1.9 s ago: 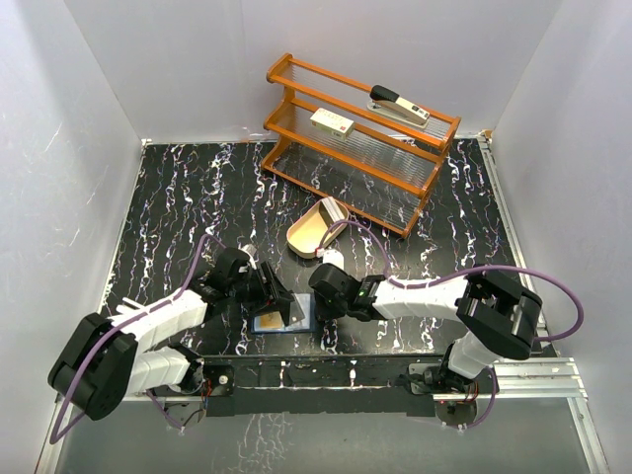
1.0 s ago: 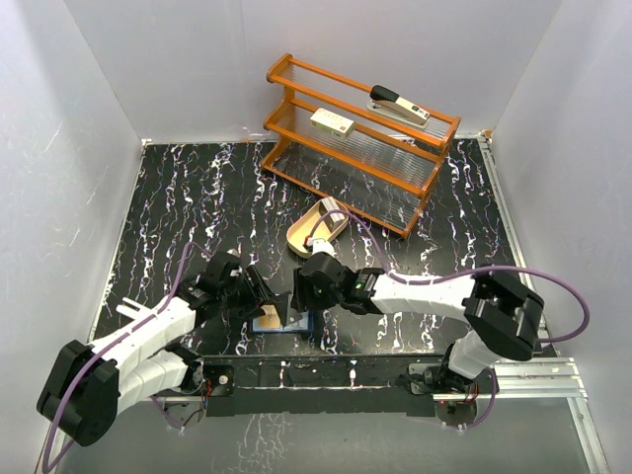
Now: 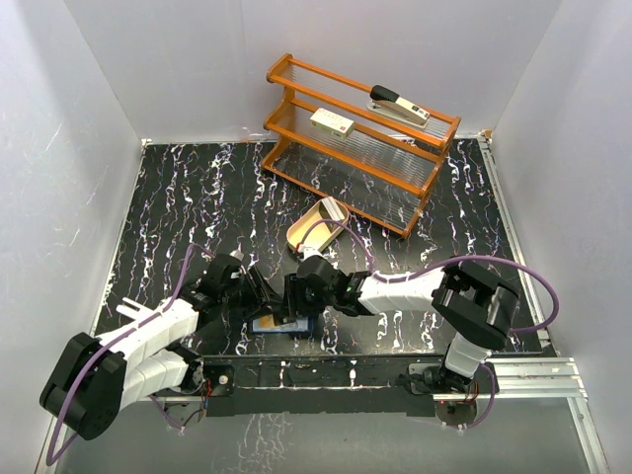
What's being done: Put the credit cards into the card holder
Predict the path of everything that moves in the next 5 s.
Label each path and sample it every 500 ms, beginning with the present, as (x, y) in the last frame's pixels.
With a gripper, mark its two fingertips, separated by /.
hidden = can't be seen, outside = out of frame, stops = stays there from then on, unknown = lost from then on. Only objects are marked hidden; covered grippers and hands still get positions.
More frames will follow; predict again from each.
robot's left gripper: (270, 310)/(282, 301) (263, 311)/(277, 302) (267, 312)/(280, 303) (267, 313)/(278, 305) (268, 313)/(277, 306) (268, 313)/(279, 304) (270, 312)/(276, 306) (280, 308)/(283, 305) (273, 313)/(275, 312) stops
robot's right gripper: (280, 313)/(293, 311) (284, 314)/(297, 312) (280, 314)/(291, 313) (280, 315)/(290, 313) (282, 315)/(291, 314) (283, 315)/(290, 315) (284, 315)/(291, 315) (284, 316)/(291, 315) (287, 317)/(295, 316) (305, 307)/(319, 306) (315, 311)/(324, 310)

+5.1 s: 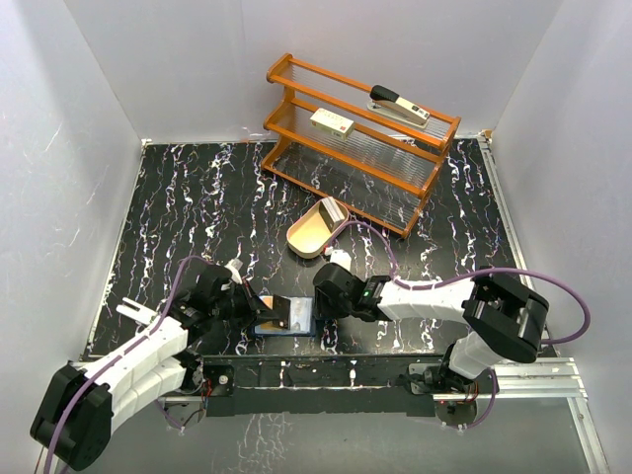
blue card holder: (285, 316) (286, 316) (285, 317) (283, 318) (282, 318) (281, 318) (280, 318) (290, 318) (301, 318) stops
black credit card: (280, 312) (283, 314) (286, 316) (285, 315) (287, 316) (291, 317) (295, 317) (305, 317) (316, 317) stops
robot's left gripper: (276, 316)/(277, 315) (277, 321)/(278, 320) (278, 321)/(279, 320) (268, 318)/(280, 310) (271, 317)/(284, 308) (278, 315)/(289, 306) (283, 316)/(293, 307) (280, 316)/(293, 306) (265, 319)/(281, 308) (268, 313)/(281, 300) (274, 311)/(286, 299)
robot's right gripper: (315, 311)/(324, 310) (312, 310)/(319, 310) (308, 310)/(314, 309) (308, 310)/(314, 310) (308, 311)/(314, 311) (308, 311)/(313, 311) (306, 312)/(312, 312) (317, 313)/(320, 313) (332, 312)/(340, 311) (301, 309)/(307, 308) (302, 313)/(304, 313)

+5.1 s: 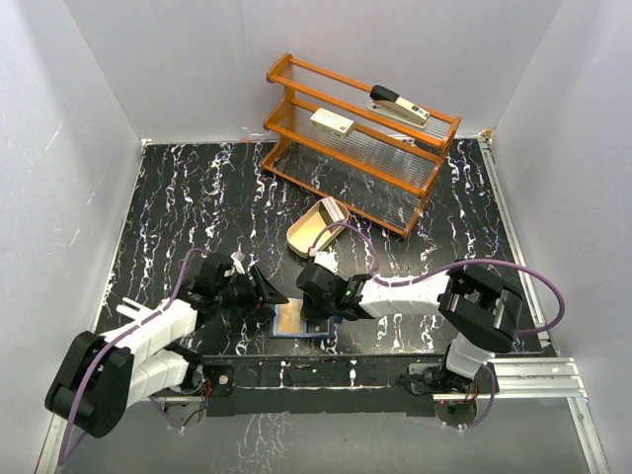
robot's left gripper: (275, 312)/(287, 300) (278, 312)/(289, 302) (283, 308)/(286, 305) (283, 311)/(290, 304) (308, 314)/(317, 306) (300, 315)/(312, 307) (274, 320)/(289, 314) (269, 313)/(288, 308) (268, 310)/(296, 309) stops
robot's right gripper: (302, 313)/(304, 313) (301, 313)/(303, 313) (298, 313)/(302, 313) (298, 308)/(310, 306) (319, 289)/(332, 289) (327, 289)/(342, 288) (316, 263)/(333, 260) (321, 215)/(341, 210) (320, 215)/(339, 206) (330, 209)/(347, 201) (326, 213)/(344, 203)

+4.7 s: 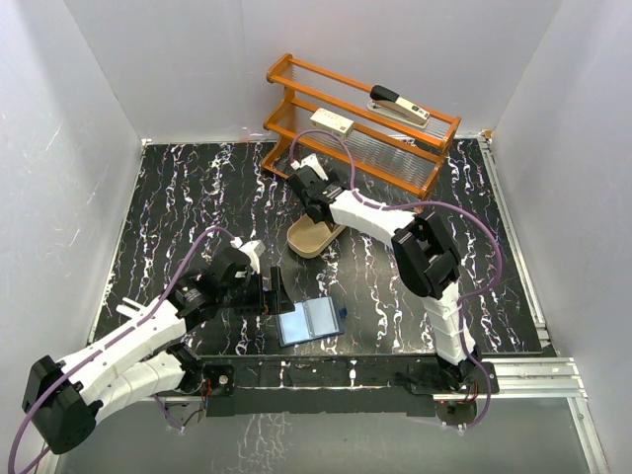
black credit card: hidden hidden hidden hidden hidden hidden hidden hidden (322, 233) (317, 258) (313, 274)
robot's left gripper: (266, 308)/(294, 307) (266, 308)/(295, 307) (267, 308)/(296, 307) (269, 308)/(297, 307) (272, 308)/(299, 306) (273, 308)/(300, 306) (274, 309)/(301, 306) (276, 309)/(302, 305) (277, 310)/(297, 301) (288, 304)/(304, 292) (311, 289)/(314, 282)
robot's right gripper: (327, 211)/(345, 201) (329, 212)/(344, 203) (331, 210)/(340, 205) (333, 209)/(337, 207) (333, 209)/(336, 207) (332, 208)/(335, 207) (331, 207)/(333, 206) (327, 204)/(329, 203) (325, 222)/(327, 221) (319, 272)/(321, 272) (322, 271)/(323, 272)

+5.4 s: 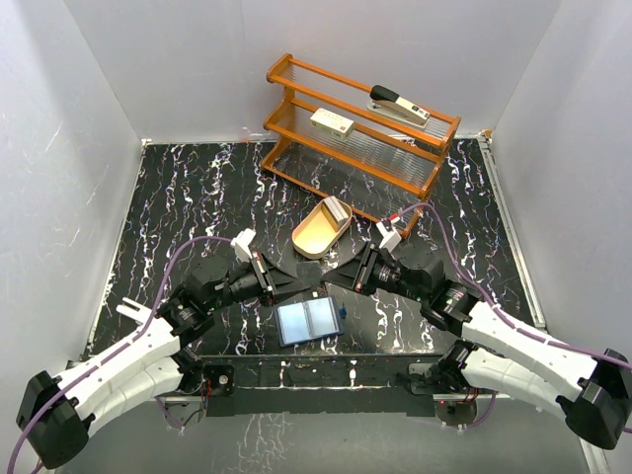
black credit card: (310, 276) (297, 309) (295, 314) (299, 316) stops
robot's left gripper: (309, 283)/(309, 282) (295, 314)/(296, 313) (292, 319)/(294, 318) (297, 317)/(298, 317) (297, 325)/(298, 324) (300, 321)/(301, 320) stops
robot's right gripper: (323, 274)/(326, 276) (331, 285)/(344, 288) (327, 293)/(343, 292) (325, 303)/(340, 300) (328, 311)/(337, 308) stops

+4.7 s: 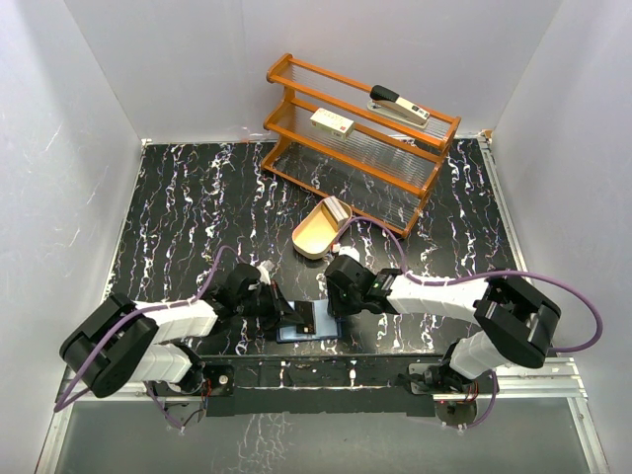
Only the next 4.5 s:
blue card holder: (309, 322) (304, 322) (299, 322) (295, 322) (294, 322) (292, 321) (292, 319) (296, 319) stops
robot's left gripper: (301, 321)/(302, 320) (300, 323)/(305, 319) (288, 320)/(303, 313) (279, 318)/(298, 312) (282, 319)/(300, 314) (290, 320)/(302, 316) (297, 318)/(308, 314) (295, 316)/(310, 310) (270, 314)/(286, 306) (258, 319)/(276, 311)
robot's right gripper: (330, 310)/(337, 309) (332, 312)/(341, 311) (331, 315)/(341, 314) (326, 320)/(336, 320) (312, 323)/(331, 321) (324, 323)/(332, 322) (323, 318)/(329, 317) (328, 313)/(342, 310) (316, 267)/(337, 262) (324, 227)/(345, 220)

